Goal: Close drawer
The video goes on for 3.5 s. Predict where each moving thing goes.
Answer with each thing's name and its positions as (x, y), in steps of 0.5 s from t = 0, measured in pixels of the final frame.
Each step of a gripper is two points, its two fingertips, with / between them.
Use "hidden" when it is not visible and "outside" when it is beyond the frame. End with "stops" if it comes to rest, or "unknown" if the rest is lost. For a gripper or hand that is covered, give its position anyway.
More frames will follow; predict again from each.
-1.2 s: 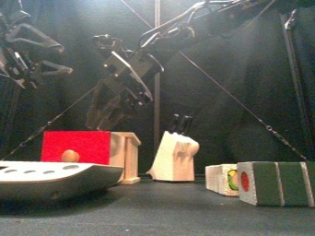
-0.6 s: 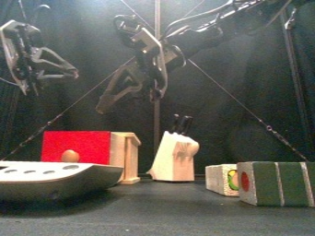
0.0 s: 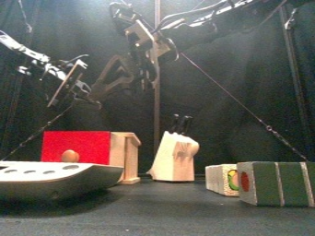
wooden drawer with red front: (83, 156) (83, 156) (83, 156) (84, 156) (87, 156) (93, 157) (99, 157) (101, 158)
left gripper: (100, 104)/(99, 107) (109, 125)/(106, 128) (110, 129)/(107, 132) (110, 130)/(108, 132) (110, 130)/(108, 132) (110, 130)/(108, 132) (110, 130)/(108, 132) (111, 123)/(108, 126)
right gripper: (90, 97)/(92, 100) (83, 123)/(87, 125) (83, 134)/(87, 136) (86, 138)/(90, 140) (92, 141)/(96, 143) (98, 145)/(102, 147) (105, 149)/(109, 151) (106, 140)/(110, 142)

